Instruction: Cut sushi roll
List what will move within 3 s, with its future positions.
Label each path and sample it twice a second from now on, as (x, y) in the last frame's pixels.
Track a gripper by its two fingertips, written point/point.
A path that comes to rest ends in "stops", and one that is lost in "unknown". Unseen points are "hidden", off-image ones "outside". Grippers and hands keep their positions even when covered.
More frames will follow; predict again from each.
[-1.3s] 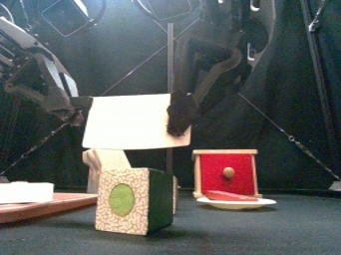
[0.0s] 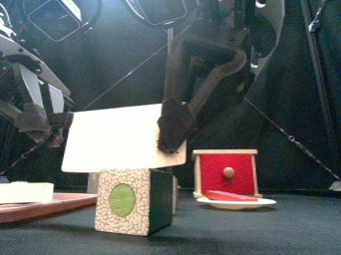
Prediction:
toy cleaver with pale blade: (121, 139) (122, 147) (124, 159) (122, 173) (118, 172) (118, 142) (117, 113)
sushi roll piece with green centre: (129, 201) (132, 201) (132, 201) (129, 201) (125, 201) (122, 202) (119, 202)
left gripper: (46, 139)/(58, 144) (48, 144)/(60, 148) (48, 155)/(61, 157) (42, 164)/(57, 167) (38, 157)/(54, 161) (41, 129)/(55, 134) (44, 100)/(56, 107)
right gripper: (166, 152)/(172, 149) (169, 166)/(175, 161) (173, 181)/(179, 176) (173, 200)/(179, 193) (173, 203)/(179, 197) (177, 174)/(183, 171) (181, 145)/(188, 146)

